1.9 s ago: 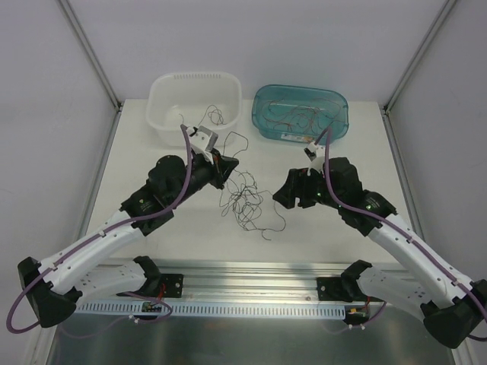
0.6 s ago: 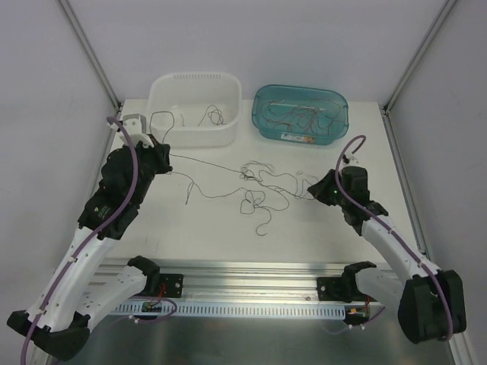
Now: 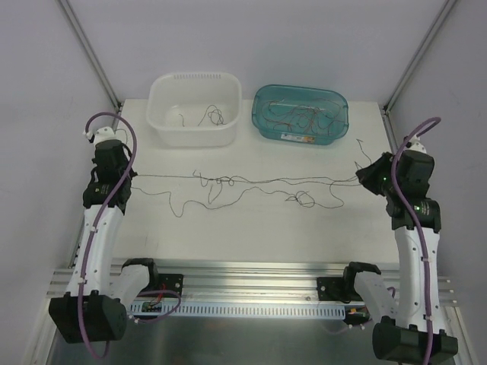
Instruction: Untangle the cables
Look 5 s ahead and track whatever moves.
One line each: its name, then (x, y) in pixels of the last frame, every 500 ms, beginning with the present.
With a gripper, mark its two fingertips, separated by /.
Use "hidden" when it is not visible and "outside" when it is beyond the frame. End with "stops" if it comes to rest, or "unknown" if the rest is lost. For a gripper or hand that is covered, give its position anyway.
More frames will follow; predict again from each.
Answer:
thin black cable: (196, 189) (195, 203) (192, 202) (193, 198) (203, 200) (210, 204) (209, 204) (205, 204) stops
thin black cable: (297, 185) (346, 164) (351, 178) (319, 215) (321, 215) (321, 215) (316, 194) (302, 172) (283, 184) (276, 193) (274, 198)
thin black cable: (295, 189) (338, 176) (337, 187) (307, 211) (307, 212) (307, 212) (302, 204) (283, 199) (266, 210) stops
robot's left gripper: (119, 168)/(120, 168) (113, 190)/(114, 190) (128, 180)/(129, 180) (143, 169)/(144, 169) (174, 174)/(175, 174) (204, 198)/(206, 198) (203, 200)/(205, 200) (200, 199)/(208, 201) (197, 175)/(217, 186) (240, 182)/(254, 204) (267, 181)/(268, 182)
robot's right gripper: (360, 172)/(360, 172) (395, 136)/(395, 136) (360, 154)/(360, 154) (329, 192)/(347, 201) (309, 195)/(328, 199) (299, 195)/(312, 200) (310, 190)/(310, 190) (322, 124)/(322, 124) (286, 153)/(286, 153) (270, 163)/(270, 163) (266, 166)/(268, 165)

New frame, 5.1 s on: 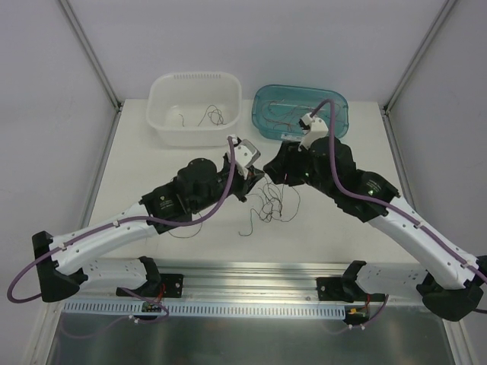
thin black cable: (204, 205) (188, 206) stops
thin black cable: (274, 199) (237, 149) (231, 139) (234, 140) (237, 142) (240, 145) (242, 148) (243, 149) (246, 150) (247, 151) (241, 155)
thin black cable: (265, 208) (240, 199) (237, 183) (239, 186) (241, 189) (245, 194) (247, 197) (247, 196) (248, 198) (248, 198) (254, 196)
robot's left gripper: (264, 171)/(264, 172) (233, 102)/(234, 102) (226, 90)/(227, 90) (234, 92)/(235, 92) (235, 92)/(236, 93) (236, 93)/(237, 94) (240, 98)/(241, 99) (242, 101)/(243, 102) (245, 103)/(246, 104) (248, 105)/(249, 105) (225, 116)/(226, 117)
robot's right gripper: (266, 166)/(279, 165) (287, 180)/(312, 174) (257, 189)/(275, 183) (240, 183)/(254, 176) (241, 181)/(252, 175) (242, 165)/(251, 161) (252, 175)/(264, 168) (262, 172)/(271, 169) (248, 175)/(257, 171) (240, 177)/(247, 174) (264, 168)/(264, 168)

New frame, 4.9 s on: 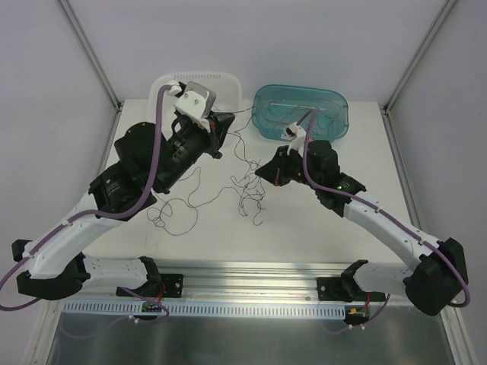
thin black cable: (185, 205) (187, 204) (190, 204) (196, 203) (202, 203) stops
thin black cable: (245, 155) (212, 153) (201, 149) (160, 140) (115, 121) (159, 106) (162, 90) (169, 91) (180, 108) (185, 116) (185, 116)
thin black cable: (251, 195) (271, 196) (282, 206) (296, 211) (307, 214) stops
robot's left gripper: (233, 114)/(234, 114) (170, 114)/(171, 114) (142, 80)/(143, 81) (88, 86)/(89, 86) (122, 83)/(123, 83) (108, 42)/(109, 41) (118, 0)/outside outside (162, 45)/(170, 43) (186, 90)/(210, 94) (211, 183)/(231, 192)
robot's right gripper: (256, 171)/(256, 171) (297, 174)/(297, 174) (328, 209)/(328, 209) (352, 206)/(352, 206) (333, 208)/(333, 208) (304, 207)/(325, 214) (303, 208)/(326, 212) (302, 209)/(325, 212) (302, 210)/(324, 213) (306, 210)/(330, 214) (314, 205)/(338, 215)

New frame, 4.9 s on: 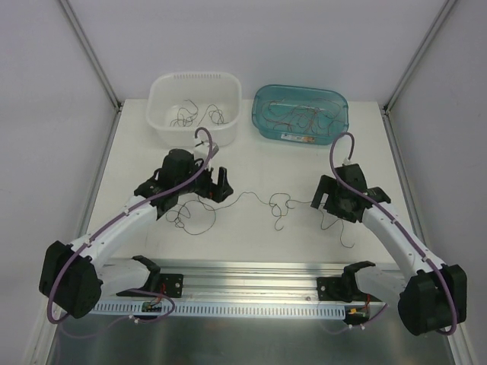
thin black cable: (202, 203) (202, 203) (202, 203) (205, 206) (214, 205) (218, 204) (220, 204) (221, 204) (203, 212) (185, 220) (176, 225)
thin black cable: (309, 215) (309, 215) (307, 215) (322, 200) (338, 179) (336, 172) (322, 173) (312, 174) (315, 168) (318, 161) (320, 163)
robot's left gripper: (212, 179)/(232, 189) (201, 191)/(223, 198) (199, 199)/(222, 203) (199, 205)/(222, 207) (198, 205)/(222, 208) (208, 203)/(230, 209) (252, 189)/(261, 213) (274, 189)/(276, 212) (263, 203)/(263, 203) (216, 190)/(217, 191) (200, 193)/(200, 193)
robot's right gripper: (314, 206)/(339, 215) (314, 198)/(333, 215) (319, 207)/(321, 208) (346, 171)/(346, 171) (363, 132)/(363, 132) (362, 126)/(362, 126) (331, 138)/(331, 138) (327, 141)/(327, 141) (332, 142)/(332, 142) (344, 140)/(344, 140) (376, 134)/(376, 134)

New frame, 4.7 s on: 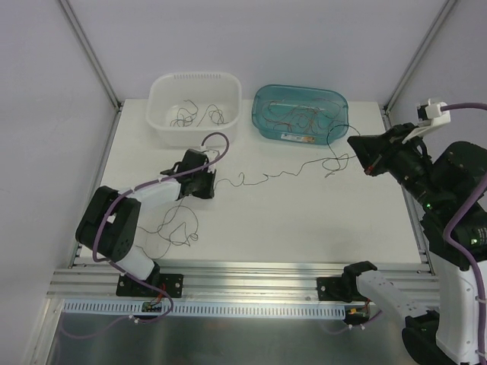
thin black cable: (320, 157) (321, 168) (319, 175) (299, 172) (280, 175) (273, 179) (261, 170) (229, 135) (200, 103) (204, 110) (205, 109)
robot's left gripper: (213, 194)/(213, 194) (198, 190)/(199, 190) (215, 181)/(234, 189) (251, 171)/(265, 197) (272, 167)/(284, 195) (282, 174)/(284, 177) (272, 165)/(273, 166) (229, 91)/(230, 91) (187, 69)/(207, 73) (171, 115)/(198, 116) (182, 215)/(208, 211)
robot's right gripper: (352, 136)/(352, 136) (366, 139)/(366, 139) (324, 147)/(324, 147) (301, 150)/(301, 150) (284, 151)/(284, 151) (275, 154)/(275, 154) (278, 165)/(296, 157) (291, 183)/(315, 172) (292, 188)/(316, 178) (290, 193)/(314, 183) (287, 204)/(309, 193)

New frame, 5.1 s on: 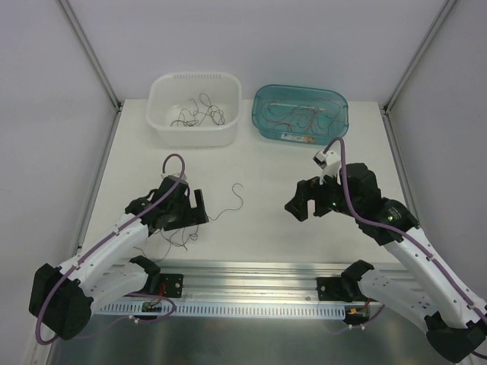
thin black cable: (181, 227) (186, 226) (218, 207) (234, 180) (213, 148) (194, 128) (187, 140) (185, 152) stops
robot's left gripper: (183, 224)/(207, 219) (196, 231)/(201, 230) (242, 191)/(242, 191) (235, 149)/(236, 149) (205, 56)/(206, 56) (189, 30)/(190, 30) (181, 39)/(182, 39) (171, 74)/(198, 74) (164, 127)/(191, 128) (172, 161)/(194, 157) (177, 164)/(191, 152)

